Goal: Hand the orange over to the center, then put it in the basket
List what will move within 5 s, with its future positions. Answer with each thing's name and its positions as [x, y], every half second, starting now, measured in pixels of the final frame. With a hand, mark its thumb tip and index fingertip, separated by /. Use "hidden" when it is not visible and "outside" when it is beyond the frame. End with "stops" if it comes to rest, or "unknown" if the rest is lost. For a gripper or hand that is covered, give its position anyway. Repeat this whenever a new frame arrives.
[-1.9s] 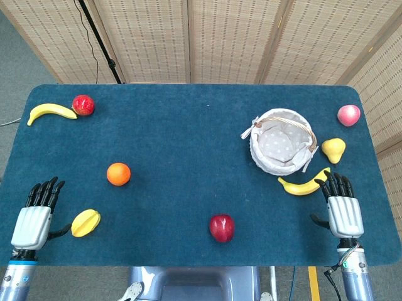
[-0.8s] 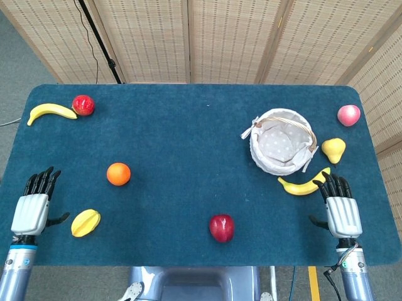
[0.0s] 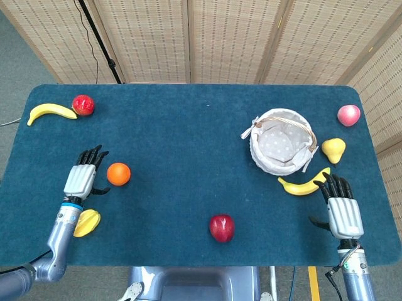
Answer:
orange: [119, 174] [119, 175] [117, 177] [136, 166] [162, 159] [201, 175] [205, 185] [195, 187] [196, 189] [197, 183] [197, 184]
left robot hand: [109, 189]/[108, 152] [121, 188]/[121, 157] [121, 189]/[122, 165] [139, 178]/[141, 153] [165, 171]/[169, 145] [201, 188]/[209, 162] [202, 199]/[213, 173] [192, 201]/[202, 174] [193, 203]/[204, 176] [191, 200]/[202, 170] [168, 198]/[179, 165]
right robot hand: [309, 218]/[313, 182] [309, 218]/[313, 182] [308, 218]/[313, 182] [310, 218]/[315, 182] [314, 219]/[319, 182] [324, 223]/[332, 187] stops

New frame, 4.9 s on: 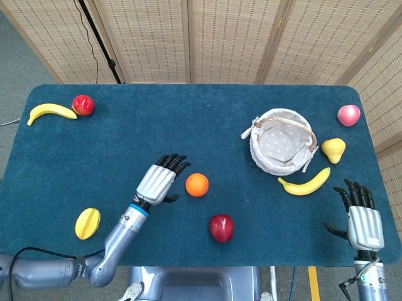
orange: [197, 184] [197, 184] [197, 184] [197, 184] [197, 184] [197, 184] [197, 184] [197, 184] [196, 188] [202, 197] [205, 190]
left robot hand: [179, 196]/[190, 164] [126, 203]/[132, 168] [89, 212]/[91, 177] [80, 217]/[80, 182] [80, 217]/[79, 182] [79, 217]/[78, 182] [80, 217]/[78, 182] [77, 217]/[75, 183] [76, 217]/[74, 184] [77, 218]/[75, 184] [79, 218]/[79, 185]
right robot hand: [324, 223]/[333, 187] [322, 223]/[331, 187] [313, 221]/[320, 183] [286, 226]/[283, 186] [254, 231]/[239, 189] [232, 227]/[212, 186] [216, 219]/[196, 177] [202, 215]/[185, 174] [194, 213]/[183, 179] [195, 210]/[192, 189] [199, 203]/[194, 181]

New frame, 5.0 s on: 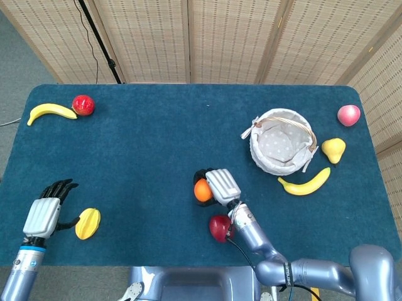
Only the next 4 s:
orange: [205, 190] [216, 173] [232, 159] [251, 151] [268, 144] [283, 143] [279, 138] [276, 135] [276, 135]
right robot hand: [199, 203]/[194, 181] [209, 186]/[204, 163] [224, 171]/[218, 149] [244, 163]/[237, 141] [260, 155]/[254, 133] [275, 154]/[269, 132] [273, 161]/[267, 135] [276, 171]/[270, 142] [290, 189]/[286, 159]

